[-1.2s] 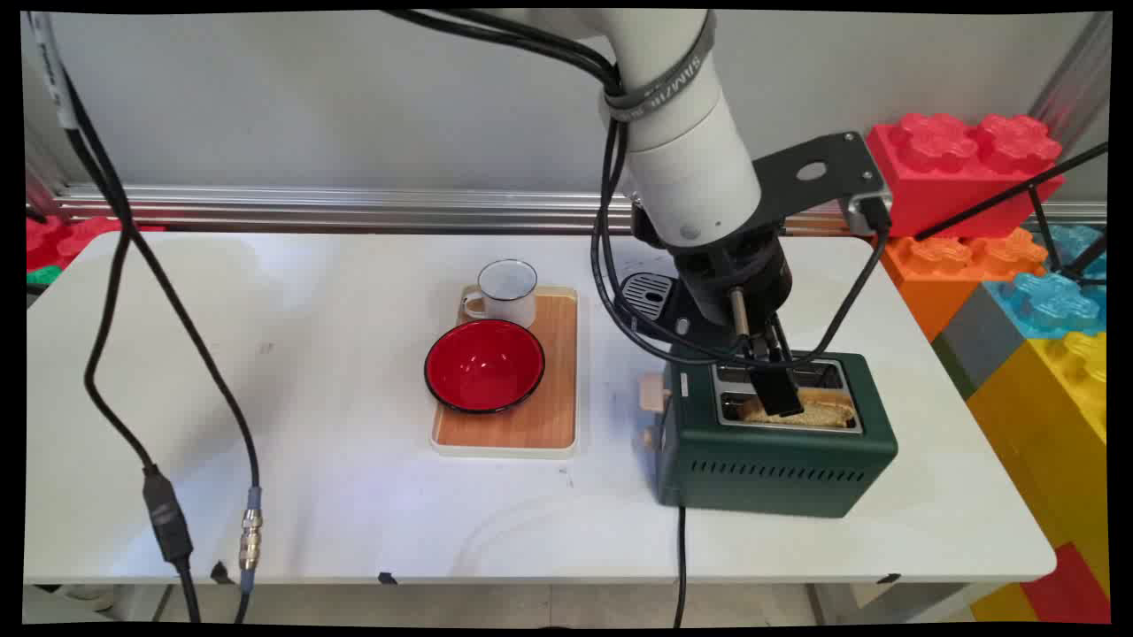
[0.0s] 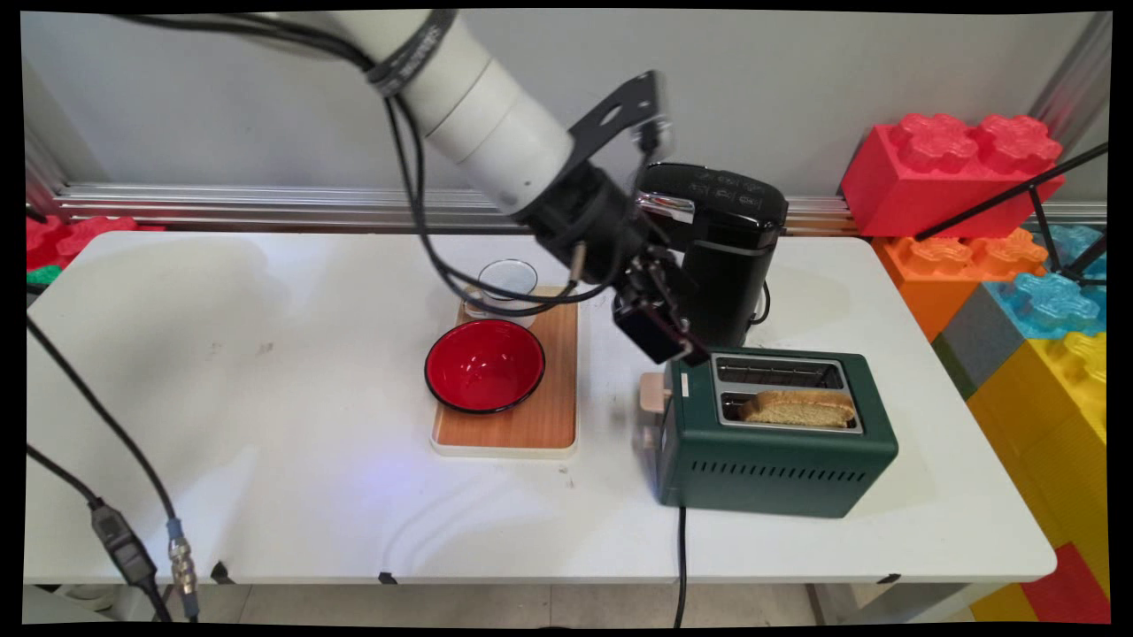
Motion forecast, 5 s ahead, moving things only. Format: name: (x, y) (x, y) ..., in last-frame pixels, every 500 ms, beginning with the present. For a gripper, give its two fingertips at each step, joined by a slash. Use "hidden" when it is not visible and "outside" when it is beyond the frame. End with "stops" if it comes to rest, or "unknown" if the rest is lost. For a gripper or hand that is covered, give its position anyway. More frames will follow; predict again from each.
beige toaster lever: (651, 391) (651, 391) (651, 391) (651, 391) (651, 391) (651, 391) (651, 395) (650, 402) (649, 410) (647, 416) (646, 423)
black robot gripper: (682, 357)/(701, 359) (662, 358)/(678, 357) (644, 360)/(658, 356) (644, 365)/(655, 360) (644, 370)/(652, 364) (646, 375)/(651, 368) (653, 379)/(658, 372) (655, 386)/(660, 379) (652, 394)/(658, 387) (648, 401)/(654, 394) (644, 409)/(650, 402)

